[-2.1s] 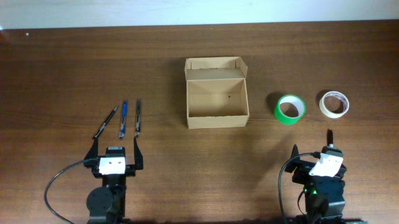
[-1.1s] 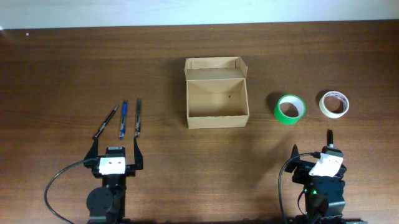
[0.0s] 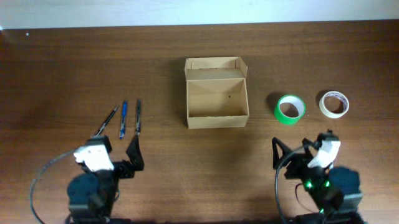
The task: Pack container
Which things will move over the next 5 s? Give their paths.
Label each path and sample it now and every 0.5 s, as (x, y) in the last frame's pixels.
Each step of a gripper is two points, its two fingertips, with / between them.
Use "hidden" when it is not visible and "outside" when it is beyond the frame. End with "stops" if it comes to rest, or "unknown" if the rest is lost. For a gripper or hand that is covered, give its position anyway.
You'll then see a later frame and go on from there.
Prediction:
green tape roll: (290, 110) (290, 110) (290, 110) (290, 108) (291, 106) (289, 94) (230, 56) (220, 72) (211, 88) (203, 101) (203, 101)
robot's left gripper: (102, 141)/(135, 137) (89, 89)/(123, 82) (93, 92)/(122, 83) stops
robot's right gripper: (276, 140)/(302, 140) (284, 85)/(320, 85) (300, 85)/(325, 98) (293, 105)/(308, 114) (301, 112)/(303, 114) (301, 95)/(301, 95) (248, 56)/(248, 56) (220, 81)/(220, 81) (216, 93)/(216, 93) (212, 98)/(221, 95) (239, 53)/(255, 48)

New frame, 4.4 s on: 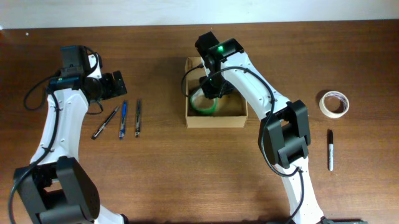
white tape roll: (334, 105) (334, 105) (334, 105) (334, 105) (334, 106) (335, 108) (279, 98) (223, 88) (202, 89) (202, 95) (209, 93)
robot's right gripper: (211, 97)/(220, 94) (226, 71)/(239, 67) (389, 57)/outside (352, 102)/(364, 114) (341, 108)/(351, 120) (341, 119)/(341, 119) (332, 53)/(332, 53) (217, 62)/(217, 62) (211, 85)/(211, 85) (212, 90)/(212, 90) (218, 90)/(219, 90)

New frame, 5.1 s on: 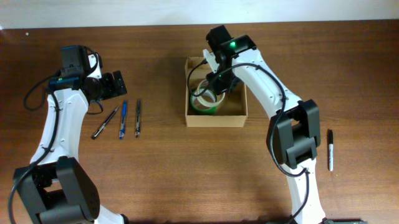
robot's right gripper: (221, 89)/(221, 89) (214, 90)/(214, 90) (212, 94)/(221, 89) (278, 46)/(298, 41) (323, 116)/(339, 120) (331, 128)/(348, 132) (327, 137)/(343, 141) (325, 145)/(336, 148) (331, 147)/(331, 147) (341, 93)/(341, 93) (232, 64)/(232, 63)

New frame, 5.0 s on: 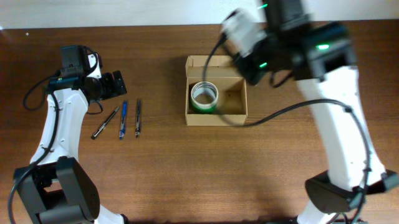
white marker with black cap: hidden hidden hidden hidden (222, 77) (218, 90) hidden hidden hidden (211, 116) (211, 116)
robot's left gripper: (94, 94)/(122, 85) (94, 94)/(122, 85) (94, 94)/(122, 85) (94, 94)/(122, 85) (93, 89)/(121, 80) (93, 89)/(121, 80) (93, 89)/(121, 80) (93, 89)/(121, 80) (90, 87)/(120, 79) (90, 102)/(115, 107) (89, 121)/(108, 128)
robot's right gripper: (232, 64)/(232, 63) (213, 97)/(213, 97) (212, 105)/(212, 104) (213, 119)/(214, 111) (222, 79)/(230, 59) (214, 90)/(218, 81) (207, 112)/(211, 104) (207, 116)/(213, 103) (285, 47)/(312, 35) (345, 63)/(379, 74) (345, 62)/(379, 73)

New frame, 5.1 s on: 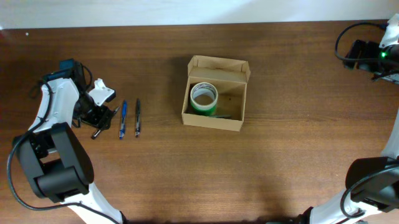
green tape roll: (203, 102) (203, 102) (203, 102) (203, 102) (203, 102) (203, 102) (203, 106) (203, 111) stops
white tape roll: (204, 96) (204, 96) (204, 96) (204, 96) (204, 96) (204, 96) (204, 100) (204, 105) stops
black pen: (105, 123) (104, 115) (102, 107) (114, 81) (167, 68) (214, 98) hidden hidden hidden hidden hidden
open cardboard box: (216, 93) (216, 93) (216, 93) (216, 93) (216, 93) (216, 93) (215, 96) (215, 100) stops
robot's left gripper: (91, 120)/(109, 128) (97, 123)/(114, 131) (108, 125)/(110, 126) (99, 73)/(99, 73) (205, 78)/(205, 78) (213, 98)/(213, 98) (210, 113)/(210, 113) (213, 98)/(215, 118) (105, 57)/(138, 72) (105, 117)/(128, 116) (108, 123)/(128, 123)

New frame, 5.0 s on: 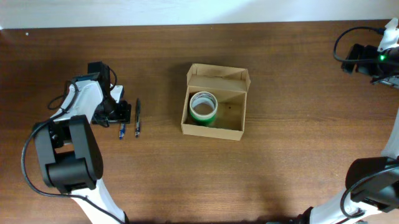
blue pen: (123, 119) (123, 119) (122, 119) (127, 83) (152, 63) (213, 104) (210, 121) hidden hidden hidden hidden
robot's left gripper: (108, 123)/(128, 123) (111, 120)/(127, 120) (114, 121)/(125, 121) (120, 121)/(120, 121) (153, 55)/(153, 55) (221, 106)/(221, 107) (211, 120)/(210, 126) (198, 67)/(204, 100) (117, 86)/(140, 92) (127, 114)/(143, 114) (134, 117)/(141, 116)
robot's right gripper: (344, 66)/(377, 77) (343, 68)/(376, 80) (342, 71)/(375, 82) (342, 72)/(375, 83) (340, 71)/(373, 83) (339, 73)/(371, 85) stops

